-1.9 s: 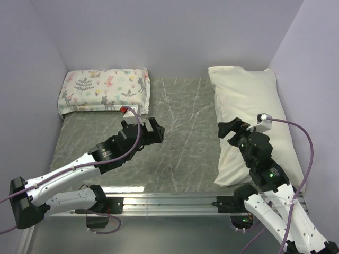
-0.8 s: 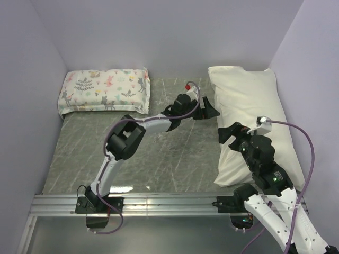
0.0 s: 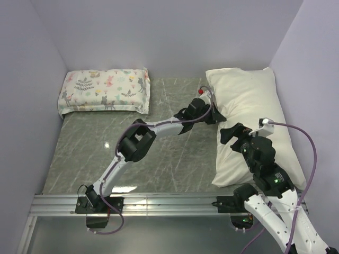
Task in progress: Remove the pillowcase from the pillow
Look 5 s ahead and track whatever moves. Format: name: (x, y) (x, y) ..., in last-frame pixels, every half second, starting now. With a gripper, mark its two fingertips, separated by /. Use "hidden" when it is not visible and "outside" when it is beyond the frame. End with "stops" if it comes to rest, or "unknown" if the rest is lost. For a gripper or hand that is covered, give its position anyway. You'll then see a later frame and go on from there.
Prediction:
cream pillowcase: (253, 127) (222, 133) (209, 134) (200, 134) (189, 150) (191, 150) (189, 151) (188, 151) (182, 141) (180, 138) (180, 138)
robot's left gripper: (226, 120)/(226, 120) (201, 127)/(201, 127) (207, 126)/(207, 126) (212, 131)/(212, 131) (178, 164)/(178, 164) (184, 160)/(201, 164) (168, 142)/(186, 144) (145, 126)/(164, 123) (160, 134)/(160, 134) (167, 144)/(170, 144) (158, 139)/(171, 139)
robot's right gripper: (222, 129)/(238, 135) (223, 128)/(239, 136) (220, 118)/(237, 126) (206, 112)/(222, 115) (187, 123)/(200, 123) (199, 114)/(216, 115) (207, 134)/(223, 135) (205, 143)/(221, 145) (201, 126)/(201, 126) (203, 113)/(203, 113) (200, 109)/(213, 112)

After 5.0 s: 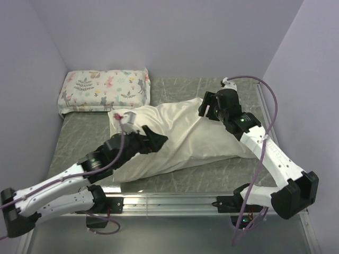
cream pillowcase: (180, 138) (180, 137) (200, 128) (203, 127) stops
robot's left gripper: (154, 138)/(167, 137) (120, 140)/(134, 131) (125, 143)/(138, 135) (146, 154)/(152, 151) (154, 167)/(156, 166) (154, 168)/(156, 167) (154, 162)/(156, 161) (155, 171)/(155, 171) (154, 173)/(154, 173) (150, 170)/(157, 167) (153, 164)/(160, 161)
robot's right gripper: (199, 109)/(213, 112) (157, 136)/(171, 131) (194, 121)/(194, 121) (185, 125)/(194, 124) (150, 150)/(163, 144) (163, 177)/(170, 174) (172, 179)/(175, 178) (148, 175)/(162, 171) (170, 177)/(171, 177) (173, 179)/(173, 179) (174, 177)/(174, 177)

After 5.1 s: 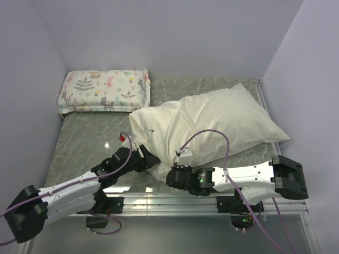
white pillow: hidden (208, 125) (208, 125) (208, 125) (208, 125) (208, 125) (209, 124) (210, 125) (210, 125) (207, 123) (198, 125)
robot's left gripper: (153, 163)/(160, 159) (153, 152)/(163, 149) (154, 152)/(161, 150) (154, 153)/(159, 151) (152, 153)/(159, 150) (153, 154)/(160, 151) (159, 153)/(167, 150) (166, 149)/(166, 149) (164, 144)/(165, 144) (159, 140)/(159, 140) (152, 150)/(152, 150)
robot's right gripper: (174, 177)/(174, 177) (175, 177)/(175, 177) (178, 175)/(178, 175) (158, 157)/(172, 153) (167, 148)/(167, 148) (177, 144)/(177, 144) (180, 152)/(180, 152) (168, 163)/(182, 159) (176, 176)/(176, 176) (190, 166)/(190, 166) (200, 151)/(200, 151)

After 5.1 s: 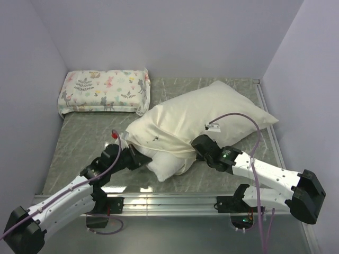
cream pillowcase: (199, 122) (197, 122) (199, 122) (207, 121) (220, 123) (219, 131) (217, 133) stops
white pillow: (196, 126) (193, 128) (194, 128) (197, 128) (204, 133) (205, 141) (204, 143) stops
robot's left gripper: (151, 159)/(151, 159) (155, 165)/(156, 165) (155, 164)/(155, 164) (159, 166)/(159, 166) (160, 168)/(160, 168) (166, 177)/(166, 177) (167, 179)/(167, 179) (167, 179)/(167, 179) (170, 182)/(170, 182) (171, 181)/(172, 181) (167, 182)/(167, 182)
robot's right gripper: (200, 151)/(200, 151) (170, 139)/(184, 134) (142, 134)/(150, 128) (165, 108)/(165, 108) (181, 110)/(181, 110) (168, 114)/(181, 109) (152, 121)/(165, 112) (151, 132)/(162, 121) (145, 124)/(152, 117) (168, 118)/(169, 117) (149, 127)/(158, 118)

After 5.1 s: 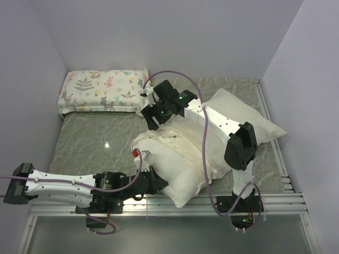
cream pillowcase: (217, 133) (221, 132) (225, 133) (224, 140) (218, 142) (213, 139) (209, 136) (205, 133) (205, 135) stops
white pillow: (205, 144) (207, 143) (208, 142) (205, 143) (201, 143) (197, 140) (190, 136) (181, 133) (184, 136) (186, 138) (188, 139)
robot's left gripper: (167, 182)/(167, 182) (167, 183)/(168, 183) (174, 181)/(174, 181) (144, 161)/(144, 161) (141, 147)/(142, 147) (140, 149)/(140, 148) (127, 141)/(127, 140) (116, 140)/(118, 138) (116, 123)/(130, 118) (141, 135)/(153, 133) (150, 137)/(150, 137)
robot's right gripper: (150, 128)/(159, 119) (162, 128)/(162, 128) (182, 119)/(182, 119) (186, 110)/(186, 110) (175, 105)/(188, 103) (173, 161)/(187, 157) (192, 151)/(192, 151) (196, 149)/(196, 149) (192, 156)/(192, 156) (191, 157)/(191, 157) (172, 130)/(188, 125)

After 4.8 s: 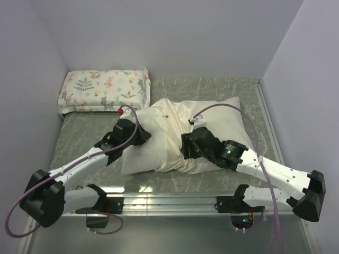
cream pillowcase: (204, 136) (205, 138) (209, 140) (209, 141) (202, 139) (194, 135) (194, 131) (195, 124) (219, 122) (226, 131) (226, 131)
white pillow: (188, 138) (189, 139) (189, 142) (187, 142) (181, 140) (171, 136) (168, 132) (163, 128) (190, 132) (196, 136) (196, 138)
robot's left gripper: (150, 136)/(150, 136) (150, 138)/(150, 138) (149, 139)/(149, 139) (139, 143)/(139, 143) (138, 132)/(138, 132) (131, 126)/(131, 125) (130, 121)/(130, 121) (109, 112)/(109, 112) (122, 110)/(137, 109) (157, 134)/(174, 142) (157, 138)/(174, 149)
robot's right gripper: (182, 150)/(193, 147) (155, 108)/(170, 103) (171, 109)/(171, 109) (195, 105)/(195, 105) (178, 89)/(188, 89) (173, 143)/(187, 138) (176, 153)/(176, 153) (202, 138)/(202, 138) (207, 123)/(207, 123) (203, 114)/(203, 114) (203, 113)/(203, 113)

